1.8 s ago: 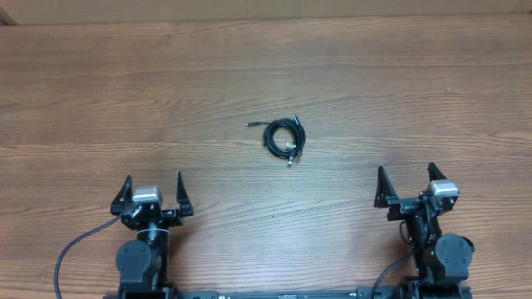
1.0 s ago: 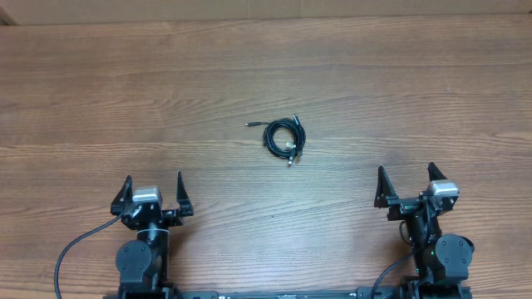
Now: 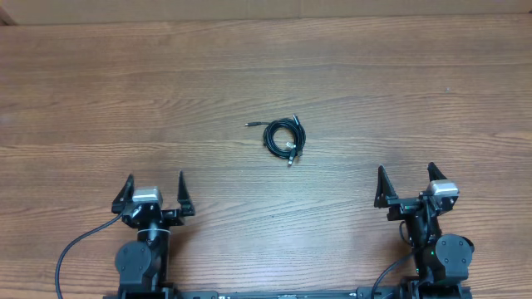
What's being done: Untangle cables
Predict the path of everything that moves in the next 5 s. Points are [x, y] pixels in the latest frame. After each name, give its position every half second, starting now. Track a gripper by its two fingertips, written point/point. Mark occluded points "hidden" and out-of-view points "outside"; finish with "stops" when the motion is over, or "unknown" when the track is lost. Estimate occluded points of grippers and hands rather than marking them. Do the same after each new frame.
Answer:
thin black cable with white tag: [283, 138] [283, 138] [283, 138] [283, 138] [283, 138] [283, 138] [283, 138] [283, 137] [282, 131] [280, 125] [278, 121]
short black USB cable: [285, 138] [285, 138] [285, 138] [285, 138] [285, 138] [285, 138] [285, 138] [285, 137] [283, 131] [280, 127] [275, 126]
long black cable with silver plugs: [284, 138] [284, 138] [284, 138] [284, 138] [284, 138] [284, 138] [284, 138] [284, 137] [283, 131] [279, 127] [275, 128]
robot's left gripper: [135, 175]/[181, 173] [163, 158]/[205, 178] [210, 123]/[239, 135] [247, 103]/[274, 113] [252, 121]/[274, 117] [261, 134]/[272, 132] [261, 135]/[266, 134] [265, 136]/[269, 136] [271, 134]/[271, 134] [293, 98]/[293, 98] [296, 100]/[296, 100]
robot's right gripper: [383, 167]/[428, 164] [383, 167]/[428, 164] [350, 194]/[383, 164] [366, 195]/[394, 165] [350, 167]/[370, 156] [317, 162]/[342, 168] [304, 165]/[333, 172] [304, 165]/[333, 173] [305, 166]/[335, 173] [307, 153]/[337, 161] [294, 128]/[318, 129]

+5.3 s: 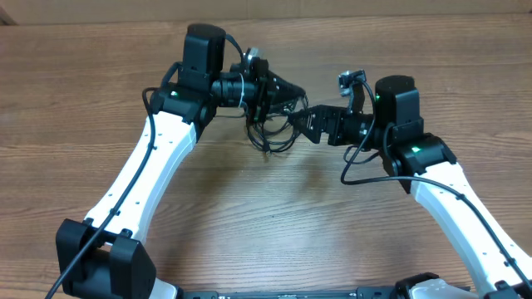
thin black cable with white tag: [276, 123] [276, 120] [276, 119] [277, 119] [275, 122] [295, 114] [302, 107] [313, 96] [306, 105] [293, 116] [290, 117]
short black USB cable: [273, 129] [273, 127] [272, 126] [272, 128] [275, 136] [292, 157] [297, 170] [297, 175] stops
long black cable with silver plugs: [273, 130] [273, 128] [272, 128] [272, 130] [277, 139] [296, 154] [301, 165] [304, 167] stops
robot's left gripper: [303, 92]/[303, 92] [295, 80]/[295, 80] [295, 80]/[295, 80] [287, 73]/[287, 73] [252, 86]/[259, 74] [261, 78]/[270, 67] [266, 112]/[288, 110] [245, 113]/[269, 112] [227, 77]/[242, 64] [266, 75]/[279, 73] [276, 82]/[287, 84]
robot's right gripper: [290, 118]/[312, 118] [290, 114]/[292, 114] [289, 104]/[306, 101] [293, 104]/[293, 104] [273, 91]/[273, 91] [318, 39]/[318, 39] [319, 18]/[319, 18] outside [309, 44]/[309, 44] [287, 63]/[287, 63] [279, 64]/[279, 64]

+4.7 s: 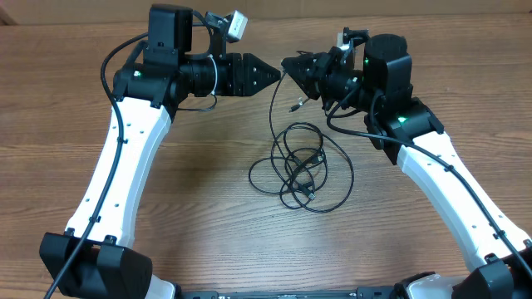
thin black cable with white tag: [291, 116] [289, 117] [288, 118] [288, 118] [288, 118] [291, 116] [295, 81] [254, 64] [214, 46] [173, 28] [128, 45]
robot's left gripper: [267, 75]/[279, 75] [278, 83]/[286, 84] [278, 79]/[286, 81] [279, 75]/[285, 76] [279, 72]/[285, 74] [282, 68]/[282, 68] outside outside outside outside [36, 29]/[36, 29]
robot's right gripper: [284, 64]/[284, 64] [278, 65]/[278, 65] [279, 64]/[279, 64] [280, 62]/[280, 62] [281, 60]/[281, 60] [286, 59]/[287, 61] [388, 57]/[389, 98] [426, 79]/[426, 122] stops

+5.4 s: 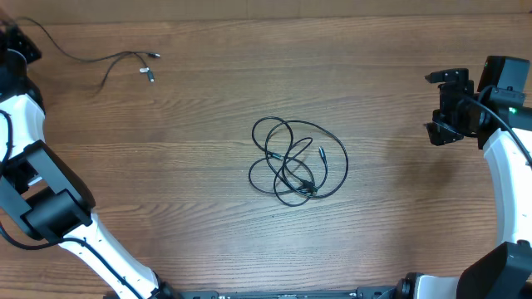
thin black cable with white tag: [91, 58] [91, 74] [88, 75] [88, 73] [87, 69] [86, 65] stops
robot's left gripper: [1, 35]/[20, 27] [26, 83]/[59, 64] [28, 126]/[58, 102] [40, 128]/[64, 101] [54, 102]/[56, 101] [28, 68]/[42, 54] [78, 92]/[90, 81] [94, 104]/[94, 104] [92, 84]/[92, 84] [59, 42]/[91, 23] [226, 93]/[255, 84]

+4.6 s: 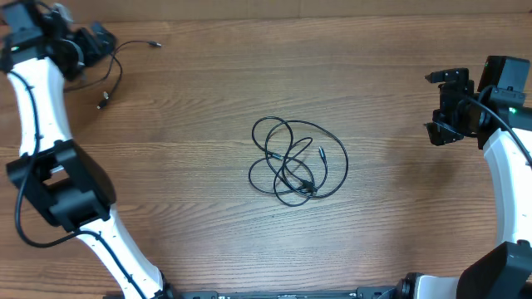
short black USB cable: [291, 173] [291, 173] [293, 154] [296, 131] [299, 108] [234, 93] [224, 103] [233, 108] [232, 108] [226, 106] [227, 106]
long black cable with silver plugs: [300, 156] [300, 156] [299, 152] [297, 147] stops
robot's left gripper: [89, 59]/[118, 39] [251, 104]/[283, 101] [296, 143]/[313, 147] [307, 108]/[307, 108] [323, 24]/[323, 24] outside outside outside outside outside outside
robot's right gripper: [427, 80]/[428, 122] [427, 80]/[428, 122] [427, 80]/[428, 122] [427, 80]/[428, 122] [427, 80]/[428, 122] [427, 80]/[428, 122] [431, 69]/[430, 112] [260, 124]/[288, 116] [220, 125]/[245, 104] [223, 116]/[233, 108] [218, 109]/[231, 97]

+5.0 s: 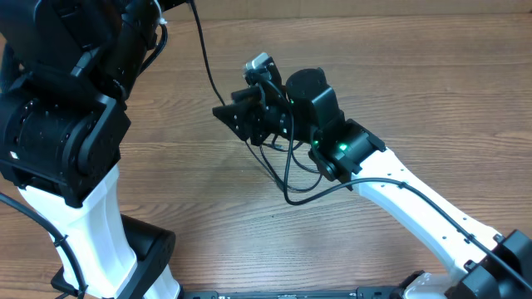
short black USB cable: [227, 106] [224, 113] [218, 149] [216, 138] [215, 126] [217, 121] [210, 120] [187, 115] [164, 111] [122, 119] [93, 126]
robot's left gripper: outside outside [121, 30]/[155, 10] [195, 36]/[213, 27] [215, 51]/[231, 43] [213, 55]/[228, 48] [223, 58]/[236, 51] [232, 50]/[232, 50] [168, 32]/[168, 32] [43, 56]/[43, 56] outside
robot's right gripper: [218, 109]/[231, 97] [225, 115]/[225, 115] [229, 118]/[229, 118] [217, 90]/[217, 90] [227, 71]/[227, 71] [233, 62]/[233, 62] [233, 64]/[233, 64] [236, 69]/[236, 69] [269, 95]/[313, 96] [278, 99]/[322, 100] [278, 99]/[323, 101]

